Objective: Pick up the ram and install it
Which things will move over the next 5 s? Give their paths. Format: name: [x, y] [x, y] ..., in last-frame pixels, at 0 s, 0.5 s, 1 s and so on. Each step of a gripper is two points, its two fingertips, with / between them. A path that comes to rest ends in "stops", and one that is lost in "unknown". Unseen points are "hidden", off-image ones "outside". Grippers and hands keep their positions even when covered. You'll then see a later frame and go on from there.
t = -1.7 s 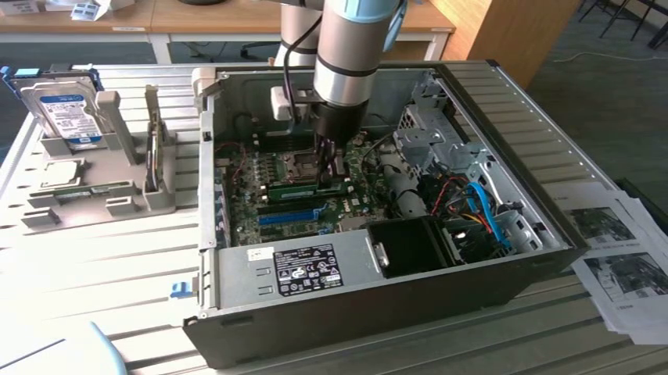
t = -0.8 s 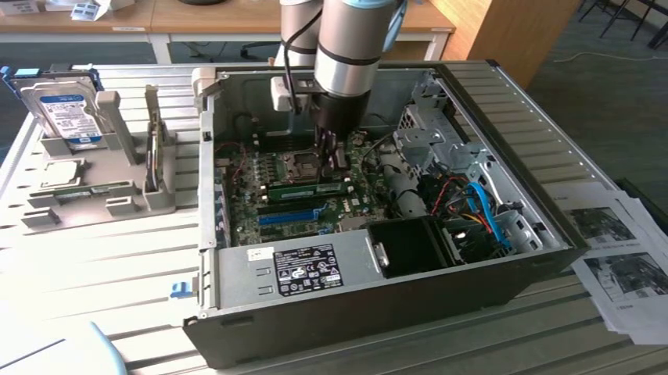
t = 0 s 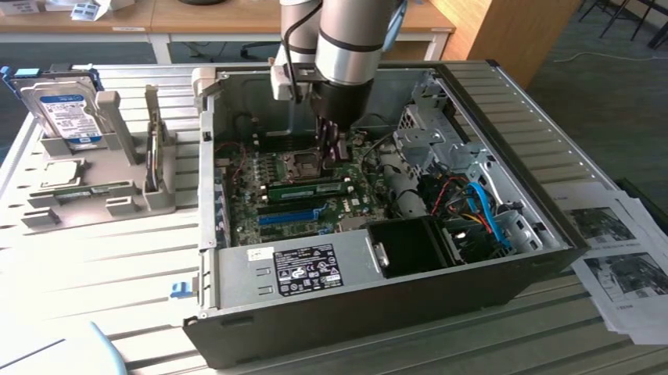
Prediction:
black robot gripper: [327, 177]/[325, 171] [327, 173]/[325, 167] [328, 169]/[326, 163] [329, 164]/[326, 158] [329, 160]/[327, 153] [330, 155]/[328, 148] [331, 150]/[329, 143] [332, 145]/[330, 138] [332, 140]/[330, 134] [333, 137]/[331, 130] [333, 133]/[331, 127]

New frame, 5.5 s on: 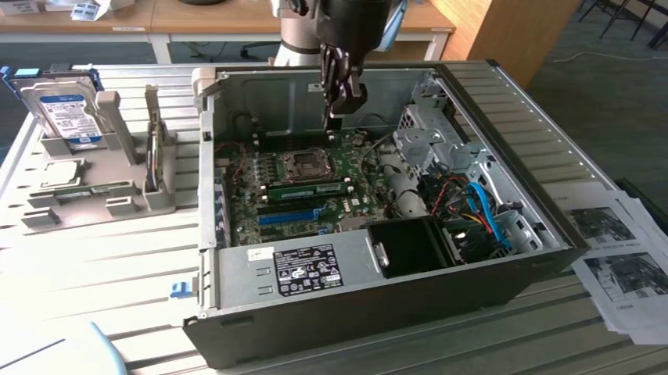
black robot gripper: [334, 129]/[332, 123] [334, 129]/[332, 123] [334, 128]/[332, 122] [334, 128]/[332, 122] [334, 128]/[332, 122] [351, 127]/[349, 121] [357, 127]/[355, 121] stops

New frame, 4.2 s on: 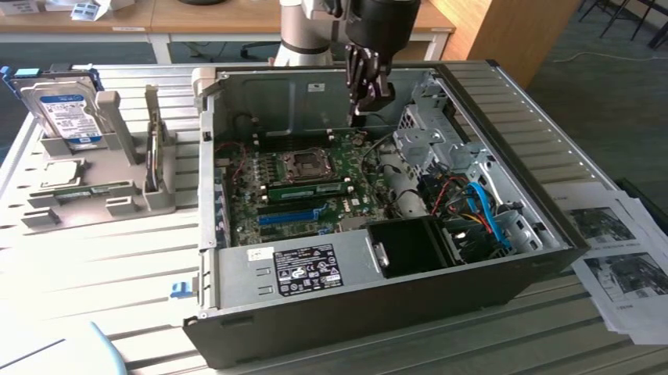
black robot gripper: [358, 127]/[356, 121] [359, 127]/[356, 121] [359, 128]/[356, 122] [358, 130]/[356, 124] [358, 133]/[355, 126] [357, 135]/[355, 129] [356, 137]/[354, 131] [356, 140]/[353, 133] [355, 141]/[353, 135] stops

